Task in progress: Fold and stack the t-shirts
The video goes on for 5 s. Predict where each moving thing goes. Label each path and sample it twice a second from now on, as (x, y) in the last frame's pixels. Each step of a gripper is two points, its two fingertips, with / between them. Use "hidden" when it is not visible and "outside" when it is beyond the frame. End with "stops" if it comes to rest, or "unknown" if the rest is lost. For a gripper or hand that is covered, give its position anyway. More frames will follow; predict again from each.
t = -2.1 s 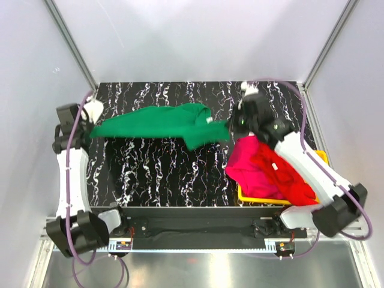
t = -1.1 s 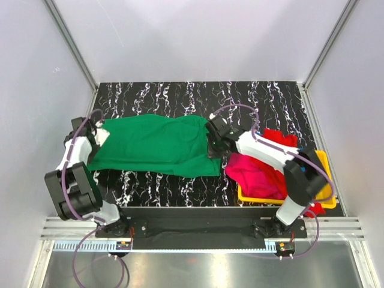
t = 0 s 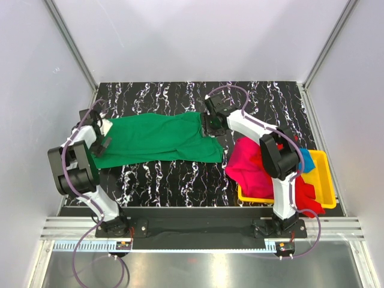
green t-shirt: (156, 139) (157, 139) (157, 139) (158, 143) (158, 157) stops
robot's left gripper: (79, 147)/(95, 156) (86, 164)/(100, 173) (91, 159)/(95, 162) (85, 160)/(85, 160) (87, 184)/(87, 185) (76, 154)/(90, 164) (84, 134)/(98, 137) (92, 135)/(105, 136) (100, 135)/(108, 136) (103, 134)/(103, 134) (102, 139)/(102, 139)
robot's right gripper: (205, 136)/(215, 135) (214, 147)/(223, 147) (217, 157)/(217, 157) (222, 158)/(222, 158) (227, 175)/(227, 175) (212, 150)/(221, 150) (191, 117)/(198, 115) (190, 128)/(195, 127) (192, 128)/(192, 128) (192, 121)/(192, 121) (202, 127)/(202, 127)

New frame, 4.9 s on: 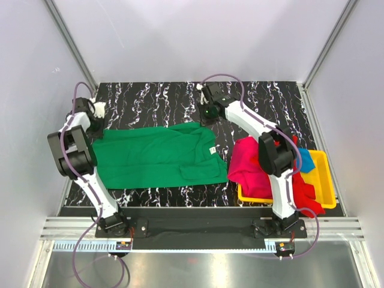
green t-shirt: (156, 157) (156, 160) (156, 161) (155, 160) (153, 158) (158, 164) stops
robot's left gripper: (102, 137)/(102, 137) (97, 149)/(110, 152) (91, 133)/(103, 135) (98, 141)/(100, 141) (90, 130)/(90, 130) (90, 151)/(90, 151) stops
robot's right gripper: (202, 126)/(202, 126) (204, 144)/(204, 144) (203, 144)/(203, 144) (203, 144)/(203, 144) (208, 129)/(208, 129) (213, 146)/(213, 146) (213, 156)/(213, 156) (209, 160)/(219, 159) (196, 138)/(205, 138) (202, 147)/(202, 147) (205, 143)/(205, 143)

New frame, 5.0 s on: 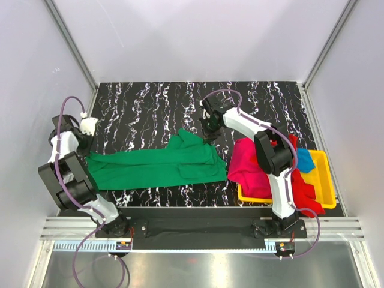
green t-shirt: (158, 166) (156, 158) (154, 151) (159, 163) (159, 165) (159, 166) (159, 166) (159, 166) (160, 158) (166, 146) (172, 148)
robot's left gripper: (88, 154)/(88, 154) (83, 139)/(83, 139) (84, 128)/(84, 128) (88, 153)/(88, 153) (88, 160)/(88, 160) (86, 161)/(89, 162) (82, 151)/(89, 154) (92, 152)/(95, 154) (96, 165)/(99, 166) (124, 168)/(126, 171) (151, 177)/(152, 182)
robot's right gripper: (205, 143)/(205, 143) (204, 121)/(204, 121) (203, 105)/(203, 105) (210, 142)/(210, 142) (211, 153)/(211, 153) (212, 157)/(212, 157) (213, 152)/(219, 152) (214, 168)/(214, 168) (215, 152)/(215, 152) (210, 115)/(210, 115) (207, 107)/(207, 107)

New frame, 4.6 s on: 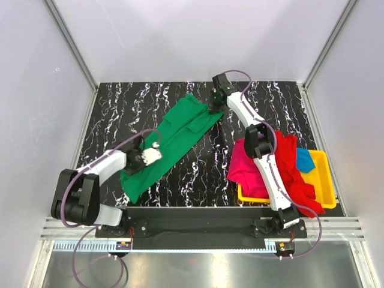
green t-shirt: (169, 145) (174, 148) (178, 152) (178, 151) (179, 149) (179, 144) (179, 144) (179, 144) (179, 144) (179, 145) (179, 138)
robot's left gripper: (132, 169)/(134, 173) (154, 181)/(155, 187) (138, 173)/(142, 184) (133, 174)/(138, 184) (139, 179)/(144, 190) (144, 176)/(148, 187) (147, 176)/(149, 190) (149, 186)/(148, 194) (150, 188)/(150, 188) (149, 196)/(149, 196) (153, 160)/(153, 160)
robot's right gripper: (210, 114)/(210, 114) (207, 107)/(207, 107) (211, 96)/(216, 97) (216, 108)/(220, 110) (207, 100)/(207, 100) (208, 90)/(215, 96) (203, 115)/(211, 115) (190, 189)/(197, 189) (190, 197)/(190, 197) (195, 205)/(195, 205) (196, 166)/(196, 166)

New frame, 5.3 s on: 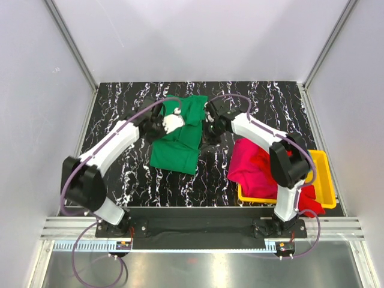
robot's left gripper: (155, 138)/(155, 138) (159, 129)/(159, 129) (155, 112)/(162, 121) (151, 147)/(158, 155) (152, 155)/(157, 160) (151, 157)/(151, 157) (142, 164)/(150, 174) (152, 162)/(156, 176) (156, 160)/(158, 173) (160, 165)/(160, 166) (158, 167)/(158, 167)
robot's right gripper: (200, 149)/(200, 149) (200, 134)/(200, 134) (203, 121)/(208, 123) (196, 152)/(203, 153) (193, 161)/(194, 161) (201, 163)/(201, 163) (203, 167)/(207, 167) (201, 163)/(207, 163) (200, 156)/(206, 154) (204, 165)/(206, 155) (202, 171)/(201, 162)

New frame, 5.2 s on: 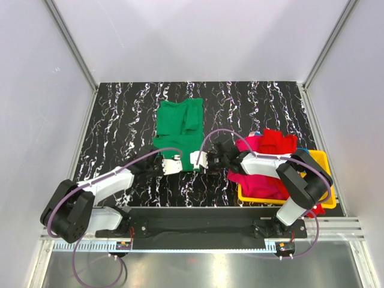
green t-shirt: (179, 136) (180, 145) (179, 153) (177, 155) (181, 148) (184, 141) (185, 139) (185, 139) (181, 137) (173, 132) (137, 111)
robot's left gripper: (158, 167)/(158, 167) (153, 171)/(153, 171) (147, 180)/(147, 180) (150, 146)/(150, 146) (159, 125)/(159, 125) (171, 119)/(172, 121) (161, 110)/(172, 117) (163, 125)/(173, 129) (170, 131)/(171, 131) (160, 125)/(160, 125) (120, 104)/(120, 104)
robot's right gripper: (202, 170)/(202, 163) (201, 174)/(201, 174) (201, 182)/(201, 182) (203, 152)/(203, 152) (209, 139)/(209, 139) (215, 136)/(215, 136) (213, 119)/(223, 118) (207, 139)/(218, 141) (211, 135)/(222, 137) (220, 129)/(231, 130) (226, 127)/(238, 127)

